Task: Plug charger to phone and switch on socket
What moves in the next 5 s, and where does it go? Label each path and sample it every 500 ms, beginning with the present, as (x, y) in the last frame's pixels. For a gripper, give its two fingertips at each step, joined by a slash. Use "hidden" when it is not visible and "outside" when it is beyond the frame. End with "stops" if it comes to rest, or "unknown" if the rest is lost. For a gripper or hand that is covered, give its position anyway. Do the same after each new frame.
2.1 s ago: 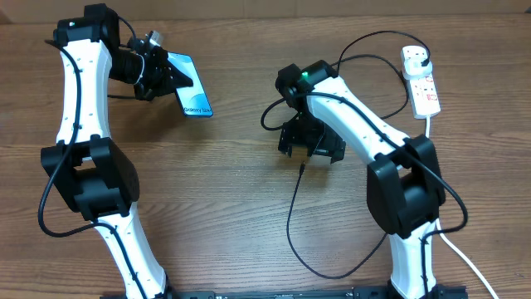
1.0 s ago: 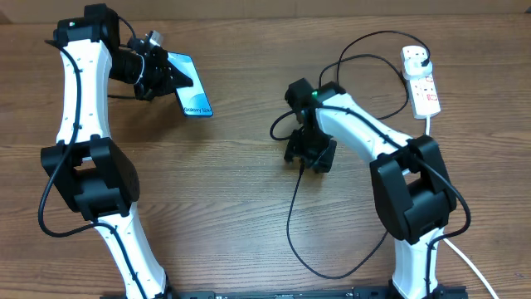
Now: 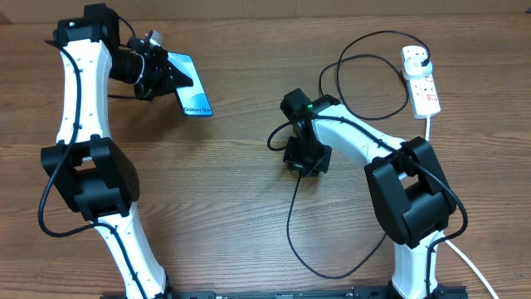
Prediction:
blue-screen Galaxy phone: (190, 85) (191, 84) (193, 82) (211, 76) (235, 71) (237, 71) (240, 76) (243, 81) (246, 83) stops
black charging cable plug: (301, 169) (299, 168) (296, 168) (290, 155) (281, 151) (267, 155) (266, 148) (265, 141) (261, 138) (255, 143) (255, 138)
robot's left gripper: (190, 84)/(190, 84) (190, 84)/(190, 84) (193, 82)/(193, 82) (216, 73)/(216, 73) (238, 68)/(238, 68) (241, 68)/(241, 68) (240, 76)/(240, 76) (248, 78)/(248, 78) stops
robot's right gripper: (297, 173)/(304, 174) (300, 174)/(300, 174) (297, 173)/(297, 173) (293, 159)/(293, 159) (281, 156)/(281, 156) (267, 163)/(267, 163) (261, 161)/(261, 161) (270, 146)/(270, 146) (262, 146)/(262, 146) (255, 152)/(255, 152) (255, 146)/(255, 146)

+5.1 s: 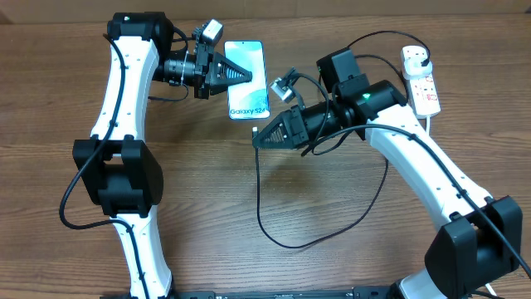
black charging cable plug: (256, 136) (260, 130) (254, 133) (252, 131) (252, 128) (251, 127) (251, 126) (251, 125) stops
robot's right gripper: (257, 143)/(257, 143) (260, 138)/(260, 138) (254, 143)/(254, 143) (253, 140)/(253, 140) (252, 137)/(252, 137) (251, 135)/(251, 135) (251, 135)/(251, 135) (251, 134)/(251, 134) stops

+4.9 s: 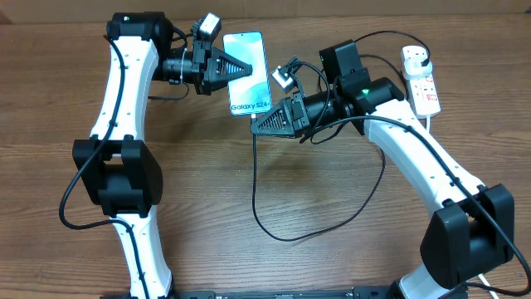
robot's right gripper: (254, 131)/(254, 131) (254, 131)/(254, 131) (254, 131)/(254, 131) (254, 131)/(254, 131) (254, 130)/(254, 130) (253, 129)/(253, 129) (252, 126)/(252, 126) (251, 124)/(251, 124) (250, 121)/(250, 121) (250, 120)/(250, 120) (247, 115)/(253, 120)

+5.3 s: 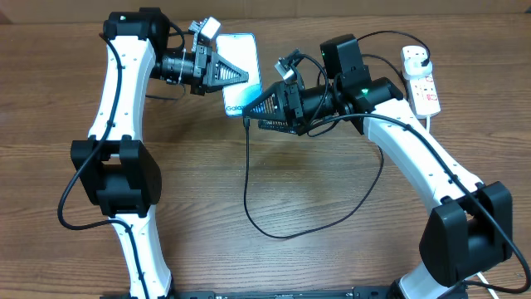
blue-screen Galaxy phone: (239, 75) (239, 74) (238, 73) (239, 74) (261, 94) (264, 101) (269, 107) (268, 108) (266, 109) stops
black charging cable plug: (246, 122) (246, 120) (245, 119) (245, 117) (265, 130) (269, 135) (274, 140) (272, 141) (270, 142) stops
robot's left gripper: (246, 77)/(246, 77) (243, 76)/(243, 76) (243, 75)/(243, 75) (243, 78)/(243, 78) (262, 96)/(262, 96) (266, 104)/(266, 104) (271, 109)/(271, 109) (270, 110)/(270, 110) (267, 112)/(270, 110) (260, 115)/(272, 107) (251, 117)/(271, 107)
robot's right gripper: (246, 115)/(259, 123) (253, 122)/(273, 129) (262, 132)/(274, 136) (296, 123)/(308, 130) (297, 125)/(310, 132) stops

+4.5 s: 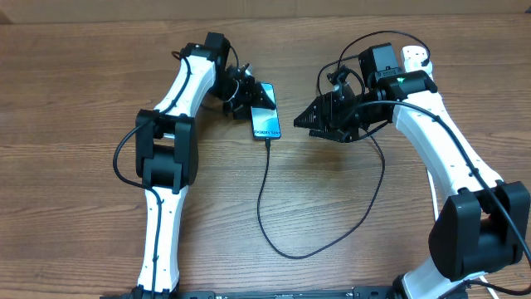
robot's left gripper: (260, 115)/(272, 107) (251, 117)/(271, 107) (233, 117)/(253, 105) (199, 92)/(222, 83) (155, 55)/(199, 40) (155, 63)/(199, 48) stops
robot's right gripper: (297, 125)/(310, 132) (299, 127)/(312, 134) (300, 127)/(315, 135) (321, 123)/(338, 131) (418, 64)/(451, 86) (481, 29)/(516, 59) (461, 67)/(494, 91) (443, 79)/(474, 101) (434, 75)/(465, 96) (434, 75)/(464, 96) (431, 78)/(461, 99)

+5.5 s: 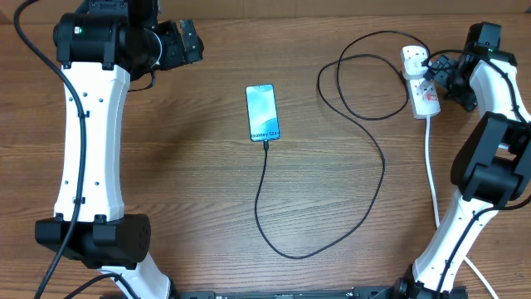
robot's right gripper: (431, 78)/(461, 99) (429, 80)/(459, 101) (438, 84)/(465, 108) (433, 79)/(460, 103) (432, 77)/(458, 101) (431, 78)/(457, 102) (430, 78)/(456, 102) (429, 80)/(455, 103) (442, 87)/(469, 112) (433, 80)/(460, 103) (429, 79)/(455, 103)

